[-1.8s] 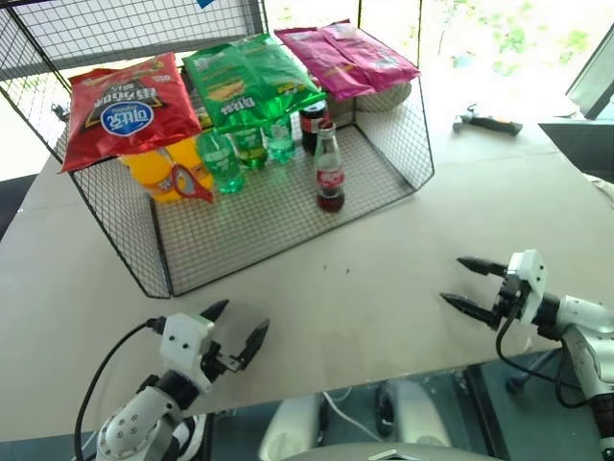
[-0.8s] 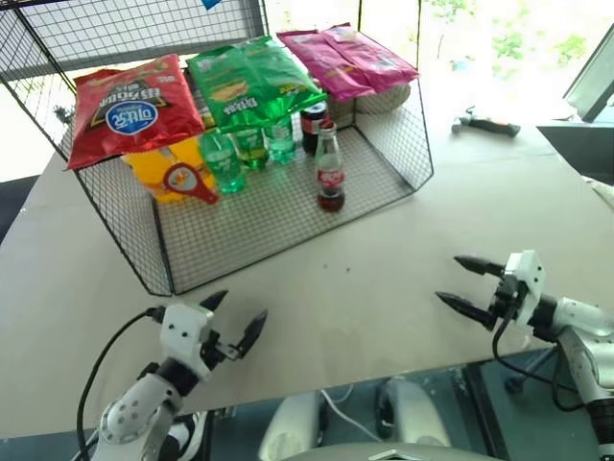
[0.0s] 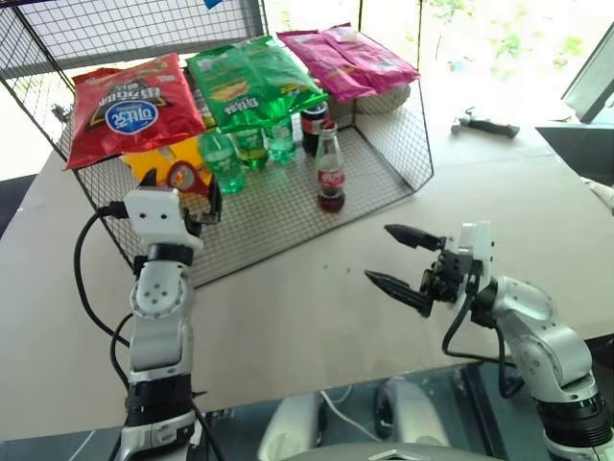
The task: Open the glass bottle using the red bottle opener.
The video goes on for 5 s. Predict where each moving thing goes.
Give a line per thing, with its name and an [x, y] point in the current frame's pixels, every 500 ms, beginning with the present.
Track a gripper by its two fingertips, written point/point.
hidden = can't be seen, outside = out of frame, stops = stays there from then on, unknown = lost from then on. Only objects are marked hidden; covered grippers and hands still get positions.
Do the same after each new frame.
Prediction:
red bottle opener: [190, 181] [194, 181] [195, 180] [195, 175] [238, 185] [299, 211] [333, 233] [340, 239] [344, 245] [400, 203] [419, 162]
left gripper: [154, 168]/[214, 176] [178, 166]/[206, 171] [187, 164]/[202, 169] [192, 166]/[204, 168] [241, 181]/[249, 181] [305, 208]/[312, 208] [342, 230]/[348, 232] [349, 237]/[355, 240] [353, 247]/[360, 250] [325, 212]/[348, 225] [303, 165]/[340, 187]
right gripper: [384, 227]/[364, 271] [385, 226]/[364, 270] [382, 215]/[362, 263] [379, 207]/[359, 256] [381, 205]/[358, 249] [374, 221]/[354, 256] [351, 254]/[341, 282] [340, 269]/[336, 283] [345, 277]/[342, 283] [392, 228]/[389, 233] [411, 181]/[404, 186]

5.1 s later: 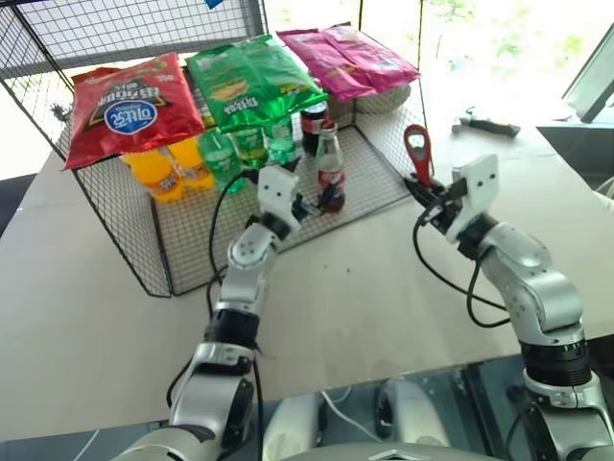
red bottle opener: [419, 156] [415, 158] [415, 158] [422, 151] [423, 148] [422, 146] [420, 147] [416, 149] [414, 152] [404, 159] [379, 174]
glass cola bottle: [330, 170] [329, 170] [318, 178] [304, 212] [301, 233] [300, 247] stops
red bottle cap: [328, 125] [326, 125] [313, 137] [296, 166] [293, 191] [291, 211] stops
left gripper: [300, 157]/[340, 180] [311, 154]/[351, 171] [302, 169]/[342, 182] [289, 203]/[333, 221] [289, 217]/[334, 239] [288, 220]/[337, 240] [288, 218]/[332, 231] [287, 217]/[329, 228] [288, 209]/[334, 229] [291, 203]/[335, 228] [297, 203]/[329, 223]
right gripper: [412, 174]/[404, 179] [408, 175]/[401, 181] [409, 175]/[402, 181] [416, 169]/[408, 174] [416, 165]/[409, 170] [415, 163]/[408, 168] [414, 164]/[406, 170] [411, 165]/[403, 171] [408, 167]/[400, 172] [400, 173]/[392, 178] [382, 181]/[373, 189]

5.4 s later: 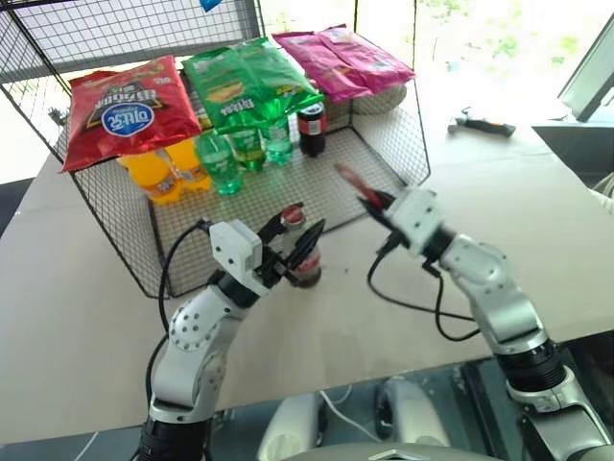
red bottle opener: [359, 185] [325, 207] [311, 213] [305, 213] [300, 212] [296, 212] [285, 217] [296, 182] [315, 161] [319, 164] [323, 167]
left gripper: [302, 203]/[325, 219] [300, 205]/[325, 221] [297, 207]/[324, 223] [291, 209]/[321, 222] [286, 210]/[317, 221] [282, 211]/[316, 220] [287, 208]/[318, 218] [296, 204]/[321, 217] [299, 203]/[323, 219] [295, 203]/[327, 224] [291, 204]/[331, 229]
right gripper: [367, 188]/[358, 197] [332, 194]/[328, 203] [320, 195]/[317, 203] [312, 194]/[310, 202] [304, 193]/[303, 201] [301, 188]/[300, 196] [288, 184]/[288, 193] [298, 160]/[295, 171] [318, 150]/[313, 163] [323, 154]/[320, 169] [328, 158]/[327, 174]

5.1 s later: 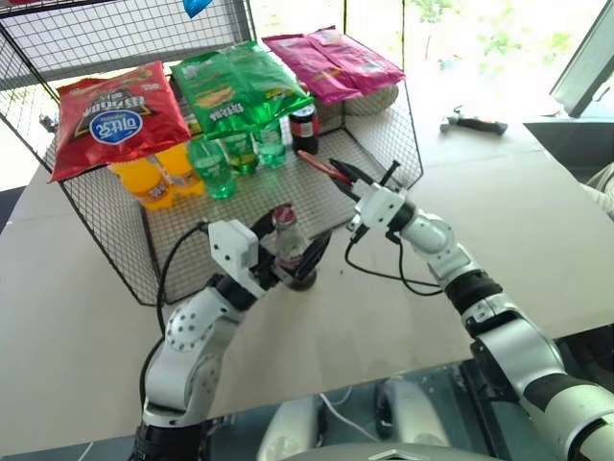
red bottle opener: [324, 167] [309, 198] [309, 202] [309, 202] [305, 210] [299, 213] [297, 216] [292, 215] [294, 214] [293, 212] [285, 212]
left gripper: [291, 204]/[332, 230] [288, 214]/[323, 230] [286, 214]/[322, 229] [289, 208]/[317, 221] [289, 206]/[316, 221] [283, 209]/[313, 222] [280, 212]/[309, 224] [278, 212]/[307, 223] [279, 212]/[309, 223] [278, 211]/[309, 221] [276, 213]/[310, 217]
right gripper: [329, 158]/[328, 175] [315, 185]/[317, 201] [315, 190]/[317, 206] [314, 190]/[316, 206] [311, 196]/[311, 210] [308, 192]/[306, 202] [304, 196]/[302, 204] [298, 199]/[297, 209] [300, 192]/[299, 200] [300, 184]/[299, 192] [290, 179]/[290, 187]

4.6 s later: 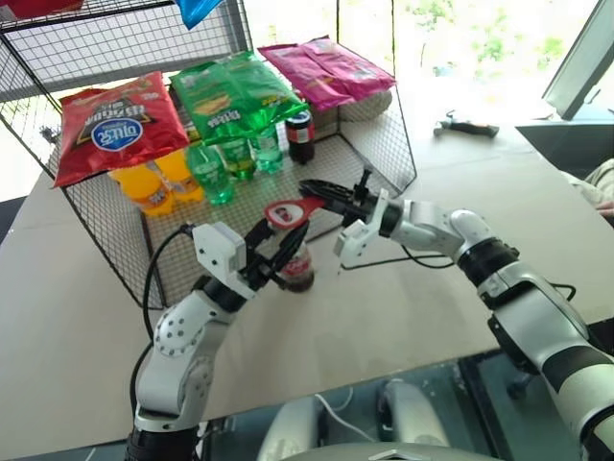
red bottle opener: [293, 211] [283, 212] [300, 192] [316, 183] [313, 196] [296, 217] [298, 219] [295, 212] [292, 204] [319, 160] [327, 187]
left gripper: [278, 211]/[309, 220] [275, 213]/[311, 216] [291, 205]/[315, 217] [287, 206]/[327, 232] [292, 211]/[317, 229] [282, 213]/[316, 227] [283, 213]/[317, 228] [281, 213]/[316, 226] [280, 213]/[317, 224] [290, 208]/[319, 230] [275, 220]/[323, 243]
right gripper: [299, 182]/[298, 190] [288, 178]/[288, 186] [309, 173]/[306, 182] [322, 172]/[321, 186] [320, 182]/[319, 197] [301, 202]/[304, 218] [305, 202]/[305, 213] [304, 188]/[302, 198] [302, 175]/[300, 184] [330, 149]/[326, 162] [334, 183]/[331, 196]

